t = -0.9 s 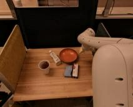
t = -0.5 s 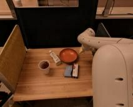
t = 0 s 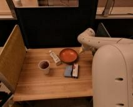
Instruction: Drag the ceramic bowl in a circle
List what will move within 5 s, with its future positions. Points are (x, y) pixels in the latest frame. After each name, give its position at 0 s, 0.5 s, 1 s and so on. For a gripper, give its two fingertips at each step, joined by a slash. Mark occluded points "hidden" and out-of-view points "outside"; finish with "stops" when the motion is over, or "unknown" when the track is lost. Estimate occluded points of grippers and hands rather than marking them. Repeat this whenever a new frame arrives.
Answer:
red-orange ceramic bowl: (69, 56) (69, 56) (69, 56) (69, 56) (69, 56) (69, 56) (70, 56) (73, 55) (76, 53) (73, 54) (76, 56)
robot's right gripper: (81, 53)/(94, 52) (81, 53)/(94, 52) (81, 53)/(93, 51) (75, 52)/(87, 49) (74, 54)/(85, 50) (74, 57)/(84, 54) (77, 57)/(80, 56) (80, 56)/(81, 56) (84, 51)/(85, 51) (80, 52)/(80, 52) (82, 53)/(82, 53)

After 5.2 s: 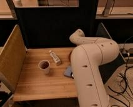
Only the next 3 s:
red-orange ceramic bowl: (78, 57) hidden hidden hidden hidden hidden (73, 58)
robot's right gripper: (85, 53)/(86, 53) (85, 51)/(86, 51) (79, 52)/(80, 52) (83, 54)/(84, 54) (84, 52)/(85, 52) (78, 52)/(79, 52) (77, 56)/(83, 53)

